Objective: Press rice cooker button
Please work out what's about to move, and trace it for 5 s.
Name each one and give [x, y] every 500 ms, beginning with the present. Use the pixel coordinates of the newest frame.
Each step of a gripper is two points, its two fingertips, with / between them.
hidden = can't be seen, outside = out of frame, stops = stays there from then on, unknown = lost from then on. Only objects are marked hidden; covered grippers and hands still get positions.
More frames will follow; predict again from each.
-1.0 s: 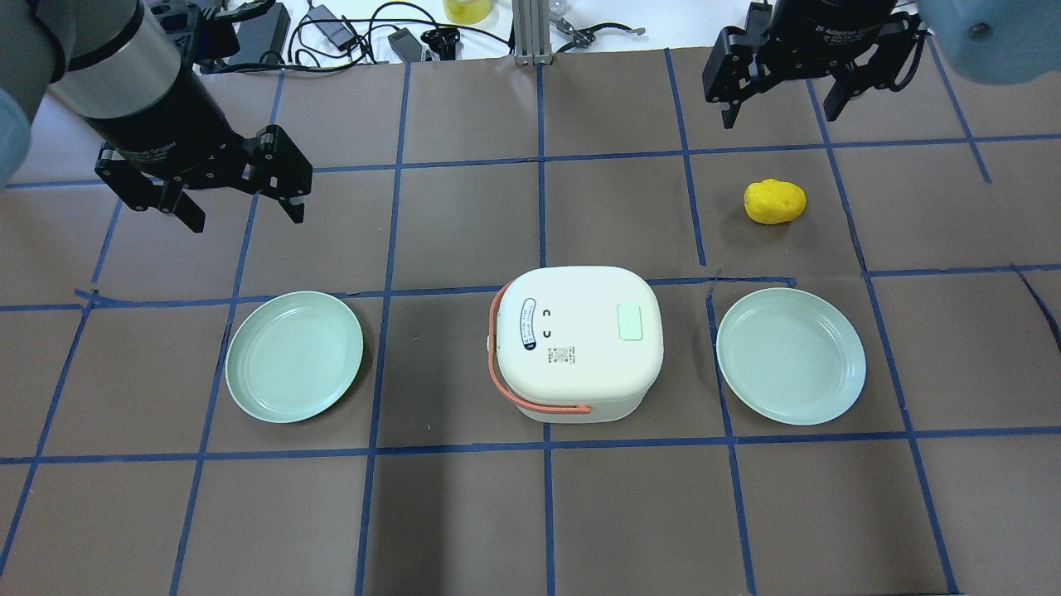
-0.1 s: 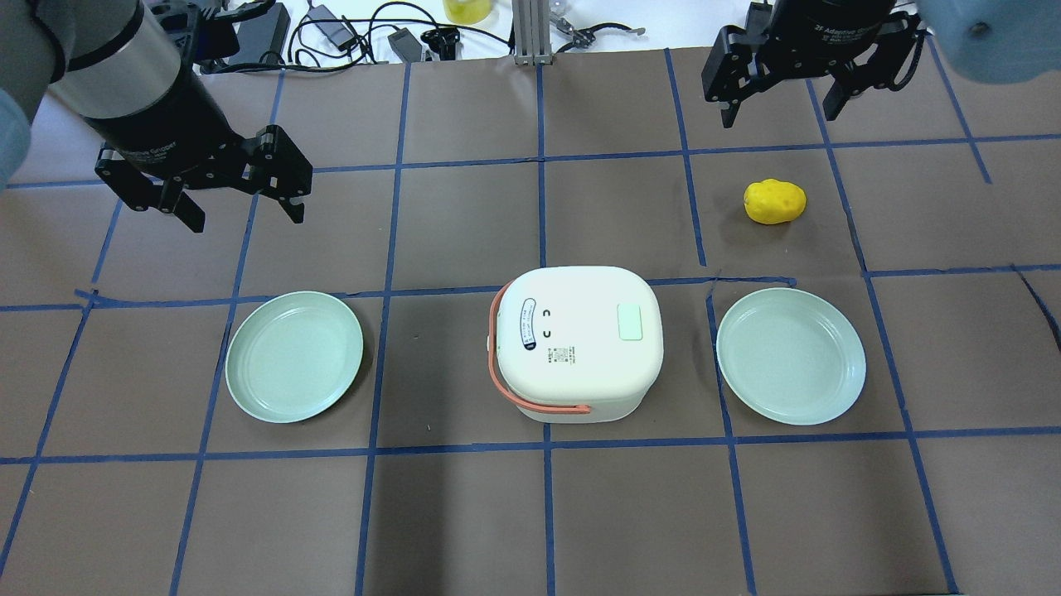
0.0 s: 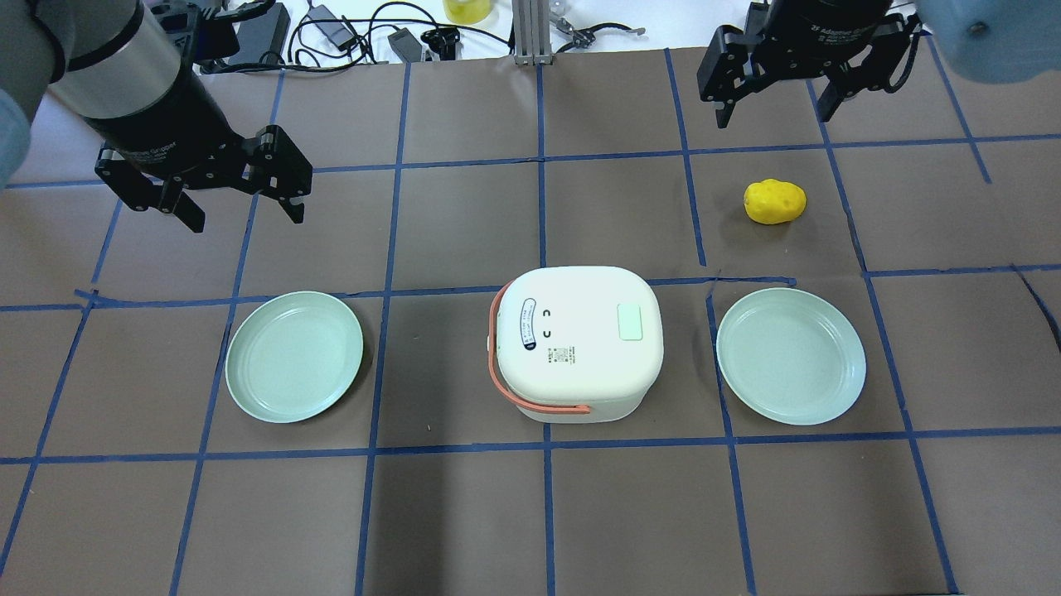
white rice cooker lid: [579, 334] [579, 334] [579, 334] [579, 334] [579, 334] [579, 334] [579, 334] [580, 331] [567, 313] [518, 300] [502, 298]
robot's right gripper: [727, 119]/[820, 114] [706, 126]/[797, 123] [696, 151]/[784, 149] [653, 238]/[708, 235] [643, 295]/[647, 295] [637, 312]/[637, 312] [628, 322]/[628, 322] [628, 314]/[629, 314] [635, 223]/[697, 220] [735, 131]/[824, 126] [763, 101]/[853, 96]

